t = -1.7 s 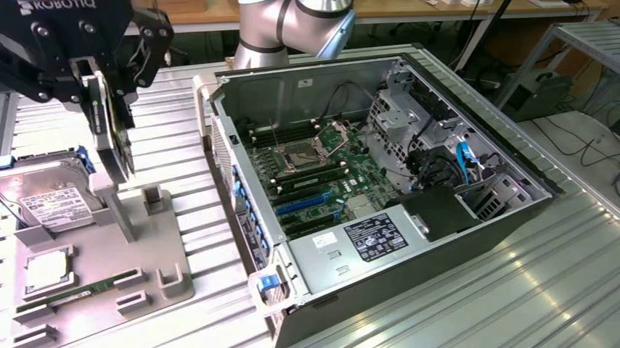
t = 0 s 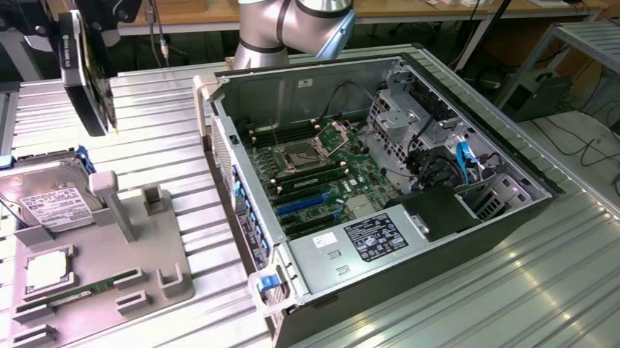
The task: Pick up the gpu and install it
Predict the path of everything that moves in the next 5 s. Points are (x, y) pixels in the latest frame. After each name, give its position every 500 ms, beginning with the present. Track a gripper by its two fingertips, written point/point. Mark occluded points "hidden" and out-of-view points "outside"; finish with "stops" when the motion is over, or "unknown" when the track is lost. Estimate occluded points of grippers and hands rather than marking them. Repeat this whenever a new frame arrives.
graphics card with black fan: (88, 72) (98, 73) (109, 74) (119, 75) (135, 74) (152, 73) (166, 72) (177, 70) (191, 68) (207, 66) (222, 64)
gripper: (107, 72)/(80, 76) (110, 82)/(84, 85) (116, 81)/(90, 85) (132, 79)/(107, 83) (148, 77)/(124, 81) (162, 76)/(139, 79) (175, 74)/(153, 77) (188, 73)/(166, 76) (199, 71)/(178, 74) (211, 70)/(191, 73) (224, 69)/(204, 72)

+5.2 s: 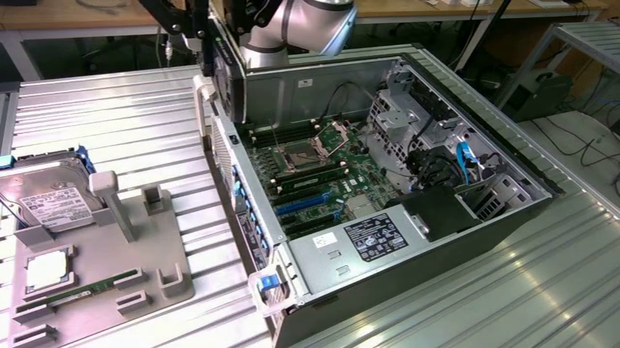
graphics card with black fan: (228, 64) (244, 63) (261, 61) (278, 60) (295, 59) (312, 58) (331, 56) (348, 55) (363, 53) (376, 52) (387, 51)
gripper: (229, 68)/(210, 71) (244, 67)/(225, 70) (259, 65)/(241, 68) (271, 65)/(253, 68) (290, 64)/(273, 67) (306, 63)/(290, 66) (323, 61)/(307, 63) (344, 59)/(329, 61) (360, 57)/(346, 59) (376, 55)/(363, 57) (387, 55)/(374, 57)

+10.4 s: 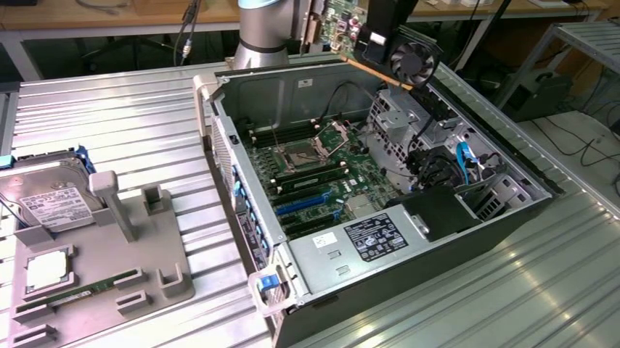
graphics card with black fan: (379, 45) (376, 45) (374, 44) (372, 43) (370, 43) (368, 43) (367, 43) stops

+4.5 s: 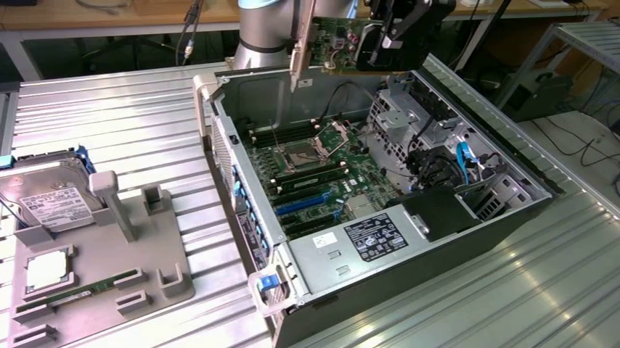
graphics card with black fan: (363, 44) (363, 46) (362, 47) (362, 48) (362, 51) (361, 54) (361, 56) (362, 58) stops
gripper: (371, 53)/(378, 62) (371, 53)/(378, 63) (370, 54)/(379, 63) (370, 54)/(379, 63) (369, 56)/(379, 65) (368, 60)/(377, 69) (368, 61)/(377, 70) (369, 61)/(379, 70) (371, 62)/(380, 72) stops

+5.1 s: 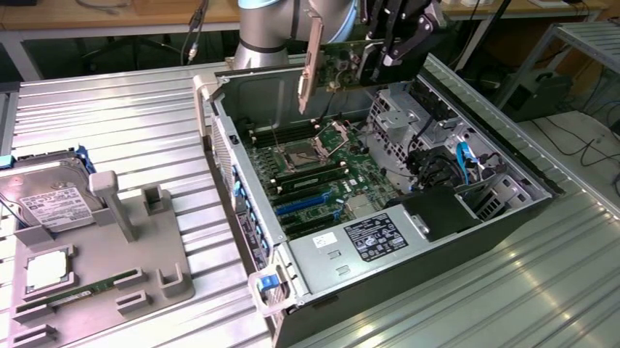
graphics card with black fan: (362, 63) (361, 66) (359, 69) (357, 72) (356, 75) (354, 80) (352, 85) (350, 89) (349, 94) (348, 99) (346, 104)
gripper: (371, 67)/(379, 76) (369, 72)/(377, 81) (367, 72)/(374, 81) (365, 75)/(373, 84) (364, 79)/(371, 88) (363, 83)/(370, 92) (361, 87)/(368, 97) (360, 92)/(367, 101) (359, 95)/(366, 105) (358, 100)/(364, 109) (357, 104)/(363, 113)

